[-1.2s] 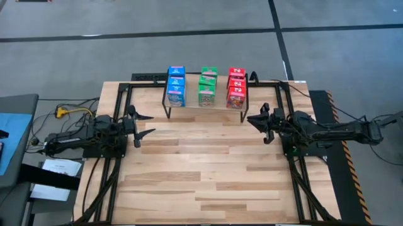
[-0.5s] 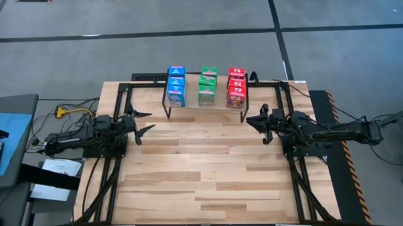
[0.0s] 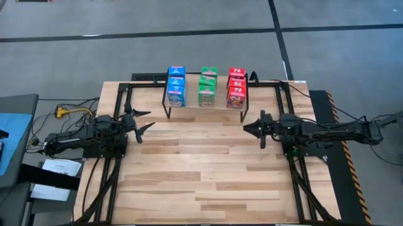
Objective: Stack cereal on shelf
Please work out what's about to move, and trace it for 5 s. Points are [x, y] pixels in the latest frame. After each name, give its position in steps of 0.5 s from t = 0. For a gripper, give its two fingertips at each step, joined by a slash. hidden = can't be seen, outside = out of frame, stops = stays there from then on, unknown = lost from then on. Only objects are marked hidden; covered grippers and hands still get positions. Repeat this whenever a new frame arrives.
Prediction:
robot's left gripper: [151, 113]/[155, 122] [151, 118]/[154, 127] [151, 118]/[154, 128] [152, 121]/[154, 130] [153, 124]/[155, 134] [153, 124]/[155, 134] [154, 129]/[154, 139] [154, 128]/[154, 138] [154, 127]/[154, 137] [153, 123]/[154, 132] [151, 121]/[152, 132]
robot's right gripper: [243, 128]/[243, 126] [246, 135]/[246, 132] [250, 134]/[250, 131] [253, 130]/[253, 127] stops

